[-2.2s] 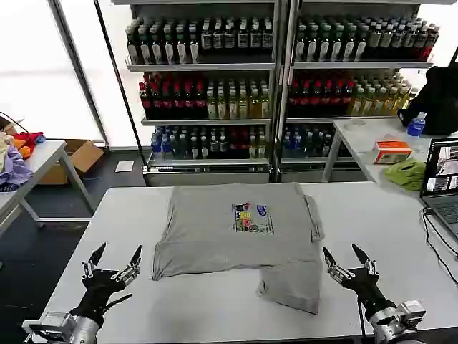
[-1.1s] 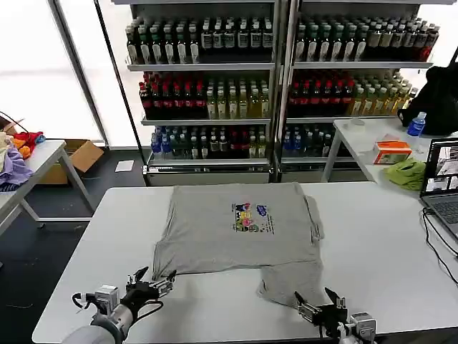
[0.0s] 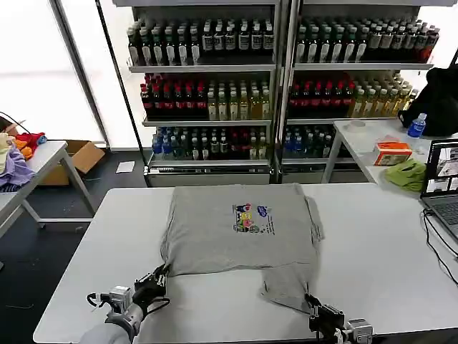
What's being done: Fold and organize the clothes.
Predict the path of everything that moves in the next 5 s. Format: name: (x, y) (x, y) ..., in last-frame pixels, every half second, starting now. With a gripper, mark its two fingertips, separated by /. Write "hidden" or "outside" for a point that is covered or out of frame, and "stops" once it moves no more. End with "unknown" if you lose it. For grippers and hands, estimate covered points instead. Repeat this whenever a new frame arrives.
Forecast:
gray printed polo shirt: (243, 234) (240, 239) (237, 242) (236, 245) (235, 245) (234, 246) (234, 250) (233, 255) (233, 250) (232, 238) (231, 231)
robot's left gripper: (168, 272)/(168, 272) (163, 272)/(163, 272) (153, 284)/(153, 284) (153, 287)/(154, 287) (155, 285)/(155, 285) (155, 283)/(155, 283) (152, 287)/(152, 287) (151, 302)/(151, 302) (151, 285)/(152, 285) (150, 259)/(150, 259) (144, 240)/(167, 243)
robot's right gripper: (308, 297)/(308, 297) (309, 302)/(309, 302) (293, 333)/(318, 325) (302, 316)/(329, 312) (302, 311)/(302, 311) (297, 315)/(297, 315) (299, 330)/(299, 330) (300, 321)/(300, 321) (303, 273)/(303, 273) (300, 237)/(300, 237) (275, 222)/(297, 221)

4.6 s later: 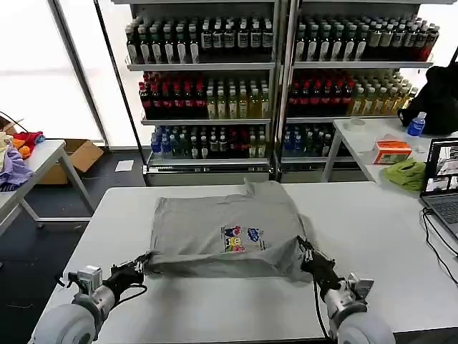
gray printed polo shirt: (232, 236) (231, 230) (231, 230) (231, 230) (231, 230) (231, 230) (231, 231) (232, 239) (234, 254) (235, 259) (235, 264)
robot's left gripper: (150, 254)/(150, 254) (144, 238)/(166, 241) (130, 228)/(153, 231) (134, 249)/(158, 251) (143, 260)/(164, 261) (156, 264)/(157, 264) (152, 267)/(153, 267) (146, 272)/(147, 272) (143, 282)/(144, 282) (128, 298)/(155, 299) (106, 292)/(134, 293)
robot's right gripper: (298, 232)/(298, 232) (275, 220)/(297, 220) (282, 222)/(304, 221) (292, 244)/(316, 241) (304, 251)/(304, 251) (305, 256)/(305, 256) (306, 259)/(306, 259) (310, 268)/(310, 268) (318, 293)/(318, 293) (312, 304)/(338, 301) (328, 270)/(354, 267)

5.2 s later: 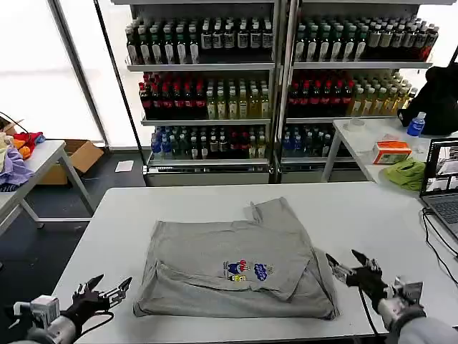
gray printed polo shirt: (235, 266) (235, 266) (235, 266) (235, 266) (236, 266) (235, 266) (232, 265) (231, 266) (231, 267) (231, 271) (232, 275)
robot's left gripper: (104, 276)/(130, 278) (130, 242)/(151, 246) (147, 225)/(165, 229) (162, 224)/(163, 225) (167, 232)/(168, 232) (170, 232)/(170, 232) (164, 227)/(164, 227) (160, 224)/(160, 224) (156, 223)/(156, 223) (153, 228)/(153, 228) (153, 251)/(153, 251)
robot's right gripper: (326, 246)/(351, 242) (301, 206)/(320, 201) (278, 200)/(295, 195) (279, 203)/(279, 203) (271, 201)/(271, 201) (274, 202)/(274, 202) (277, 198)/(277, 198) (279, 200)/(279, 200) (284, 203)/(284, 203) (296, 219)/(296, 219) (305, 245)/(305, 245)

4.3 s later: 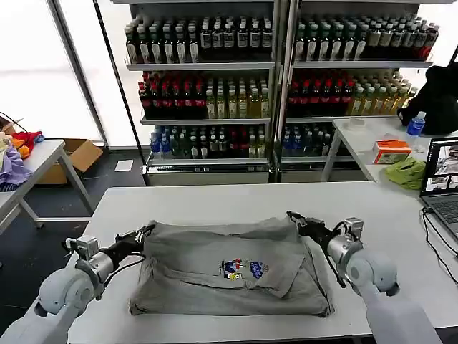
gray printed polo shirt: (231, 269) (232, 273) (233, 278) (233, 282) (233, 282) (233, 282) (234, 282) (230, 282) (181, 279) (161, 274) (173, 275)
robot's left gripper: (153, 224)/(154, 224) (153, 241)/(154, 241) (152, 266)/(153, 267) (133, 267)/(157, 272) (123, 269)/(149, 271) (130, 273)/(153, 272) (150, 281)/(150, 281) (149, 279)/(149, 279) (100, 267)/(100, 267) (64, 238)/(64, 238) (138, 229)/(138, 229)
robot's right gripper: (290, 213)/(290, 213) (302, 232)/(302, 232) (295, 261)/(315, 259) (300, 258)/(321, 254) (312, 249)/(336, 243) (323, 244)/(348, 241) (325, 240)/(350, 239) (323, 239)/(347, 238) (319, 238)/(343, 237) (319, 239)/(343, 239) (320, 244)/(344, 243)

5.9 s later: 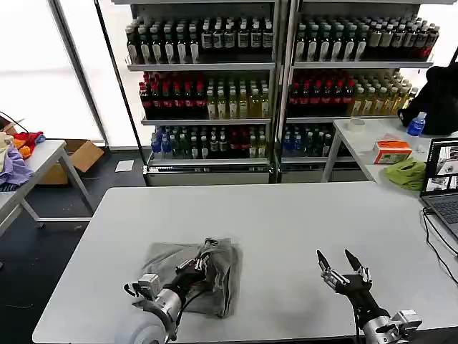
gray printed polo shirt: (188, 277) (188, 277) (188, 277) (188, 277) (188, 277) (189, 277) (180, 277) (130, 270) (85, 257) (125, 260) (176, 271)
robot's left gripper: (197, 249)/(219, 248) (206, 247)/(228, 248) (159, 236)/(183, 237) (135, 252)/(158, 251) (143, 263)/(166, 262) (164, 264)/(165, 264) (162, 264)/(163, 264) (110, 257)/(111, 257) (39, 222)/(40, 222) (131, 243)/(132, 243) (216, 253)/(238, 253)

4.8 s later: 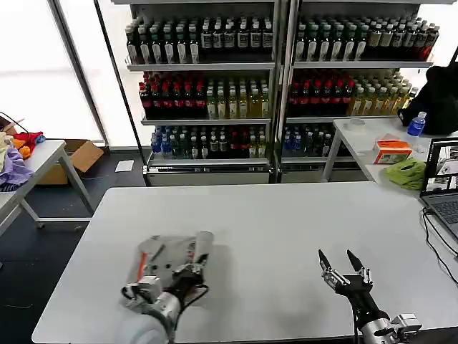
gray printed polo shirt: (168, 271) (187, 271) (205, 271) (216, 272) (234, 270) (256, 268) (263, 267) stops
robot's left gripper: (195, 253)/(196, 253) (236, 245)/(259, 248) (211, 216)/(233, 216) (177, 217)/(199, 215) (163, 222)/(185, 219) (158, 226)/(179, 223) (159, 227)/(180, 224) (160, 232)/(181, 229) (158, 234)/(180, 231) (159, 235)/(181, 232) (152, 239)/(175, 237)
robot's right gripper: (322, 249)/(346, 249) (298, 256)/(321, 254) (263, 262)/(285, 261) (256, 276)/(256, 276) (272, 268)/(272, 268) (292, 263)/(314, 260) (301, 244)/(326, 239) (261, 231)/(284, 226) (257, 246)/(278, 239) (263, 238)/(286, 233) (319, 223)/(346, 221)

